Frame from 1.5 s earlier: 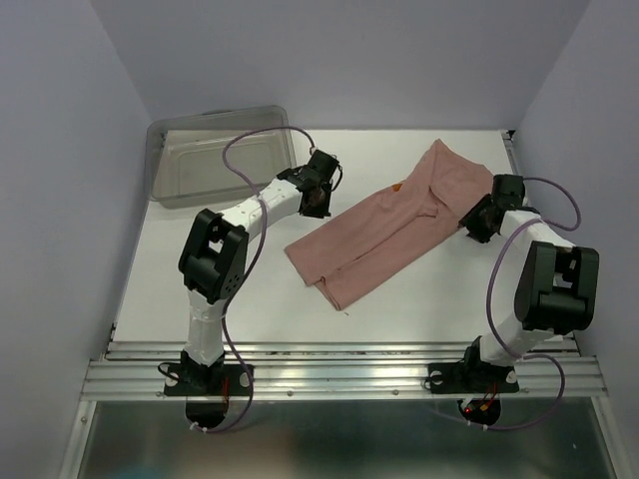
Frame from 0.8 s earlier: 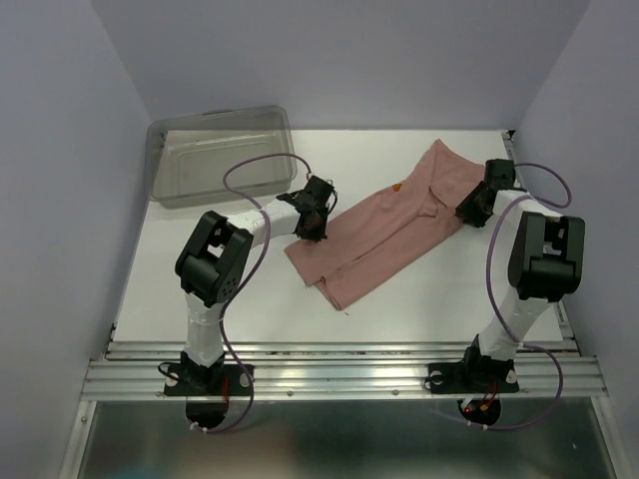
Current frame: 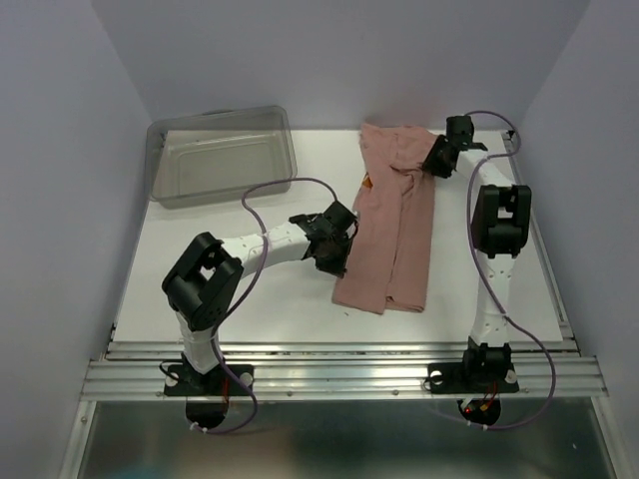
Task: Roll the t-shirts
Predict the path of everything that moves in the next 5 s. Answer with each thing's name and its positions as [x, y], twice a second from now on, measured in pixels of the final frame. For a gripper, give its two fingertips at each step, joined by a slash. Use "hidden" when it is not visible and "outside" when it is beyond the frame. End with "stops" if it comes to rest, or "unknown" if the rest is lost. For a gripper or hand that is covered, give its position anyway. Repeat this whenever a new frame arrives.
robot's left gripper: [343, 274]/[343, 274] [354, 193]/[354, 193] [358, 213]/[358, 213] [356, 229]/[356, 229] [353, 250]/[353, 250] [333, 212]/[333, 212] [325, 206]/[325, 206] [321, 198]/[321, 198] [333, 171]/[335, 171] [328, 173]/[337, 171] [332, 168]/[341, 166]
robot's right gripper: [425, 167]/[433, 172] [435, 179]/[446, 186] [414, 258]/[425, 264] [412, 261]/[422, 267] [419, 267]/[430, 273] [421, 202]/[434, 207] [377, 163]/[395, 165] [371, 173]/[384, 173] [378, 187]/[391, 188] [394, 228]/[409, 232] [401, 265]/[414, 269]

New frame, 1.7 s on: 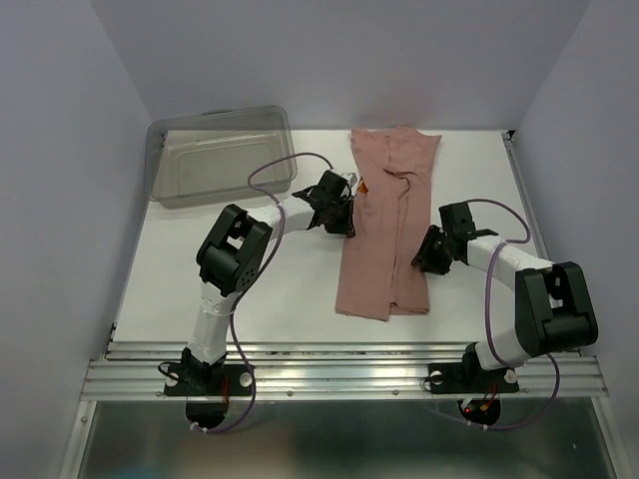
robot's left gripper: [354, 235]/[354, 235] [347, 251]/[347, 251] [326, 205]/[326, 205] [324, 198]/[324, 198] [326, 191]/[326, 191] [330, 170]/[334, 169] [330, 172]/[339, 170] [333, 167]/[342, 165] [335, 173]/[343, 171] [342, 171]/[345, 170] [343, 171]/[343, 171]
robot's right gripper: [414, 262]/[424, 268] [424, 261]/[435, 266] [411, 184]/[425, 189] [367, 163]/[383, 164] [374, 175]/[385, 175] [384, 184]/[398, 186] [397, 249]/[412, 252] [401, 269]/[413, 273] [393, 287]/[406, 291] [397, 297]/[410, 302] [398, 309]/[411, 313]

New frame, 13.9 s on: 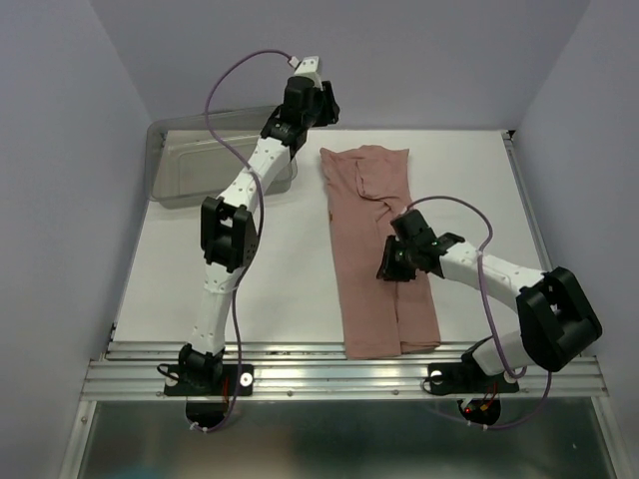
pink t-shirt: [378, 253] [378, 252] [377, 250] [377, 248] [376, 246] [375, 244] [375, 242] [374, 241] [373, 239] stops
robot's left gripper: [325, 111]/[339, 110] [341, 167]/[341, 167] [344, 205]/[344, 205] [343, 177]/[343, 177] [338, 174]/[338, 174] [349, 216]/[349, 216] [359, 197]/[359, 197] [356, 185]/[356, 185] [341, 187]/[341, 187] [336, 209]/[336, 209] [347, 191]/[347, 191]
robot's right gripper: [379, 274]/[385, 276] [411, 241]/[417, 243] [410, 248]/[416, 250] [400, 229]/[406, 231] [409, 232]/[415, 234] [420, 265]/[428, 268] [418, 274]/[424, 277] [403, 272]/[409, 276] [415, 255]/[422, 258] [399, 222]/[406, 224] [402, 211]/[409, 214]

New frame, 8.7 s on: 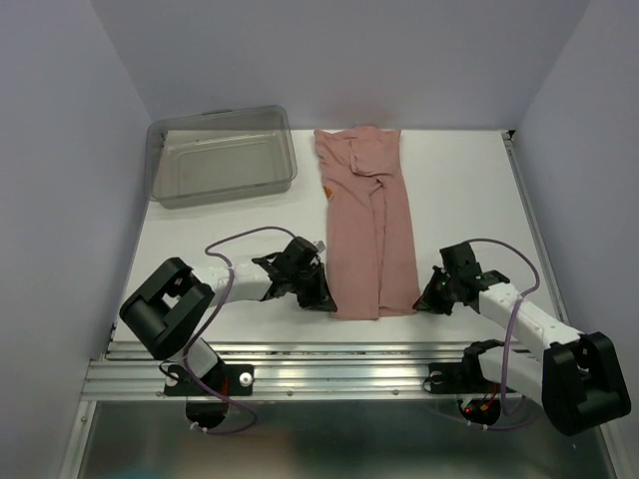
pink t-shirt: [367, 222] [365, 226] [365, 219] [364, 206] [365, 210] [365, 221] [365, 224] [365, 219] [364, 214] stops
robot's left gripper: [336, 309]/[336, 309] [334, 315]/[334, 315] [347, 291]/[347, 291] [345, 266]/[345, 266] [340, 274]/[340, 274] [328, 309]/[328, 309] [331, 308]/[331, 308] [337, 291]/[337, 291] [330, 286]/[330, 286] [328, 278]/[337, 273] [320, 249]/[320, 249]
robot's right gripper: [413, 307]/[413, 307] [414, 308]/[414, 308] [415, 282]/[415, 282] [416, 256]/[416, 256] [415, 259]/[415, 259] [415, 303]/[415, 303] [414, 307]/[414, 307] [416, 287]/[416, 287] [416, 280]/[416, 280] [407, 257]/[420, 263] [411, 271]/[411, 271]

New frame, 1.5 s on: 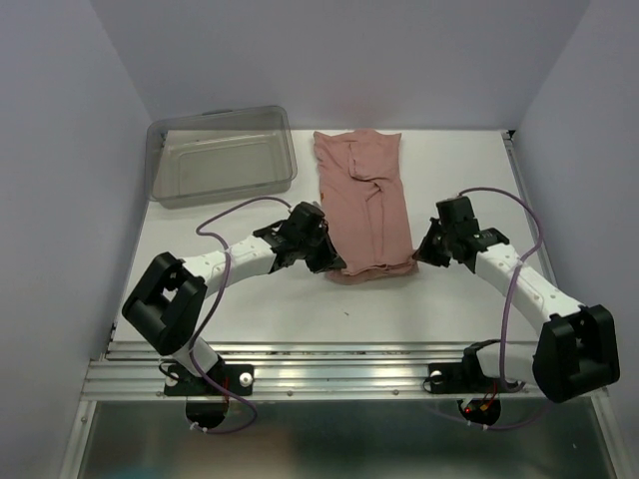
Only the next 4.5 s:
pink t-shirt: [364, 206] [365, 210] [365, 221] [365, 224] [365, 219] [364, 214] stops
robot's left gripper: [345, 266]/[345, 266] [340, 274]/[340, 274] [328, 309]/[328, 309] [331, 308]/[331, 308] [337, 291]/[337, 291] [330, 286]/[330, 286] [328, 278]/[337, 273] [320, 249]/[320, 249] [317, 268]/[317, 268] [316, 268]/[316, 268]
robot's right gripper: [416, 256]/[416, 256] [415, 259]/[415, 259] [415, 303]/[415, 303] [414, 307]/[414, 307] [416, 287]/[416, 287] [416, 280]/[416, 280] [407, 257]/[420, 263] [411, 271]/[411, 271] [385, 298]/[385, 298] [371, 288]/[371, 288]

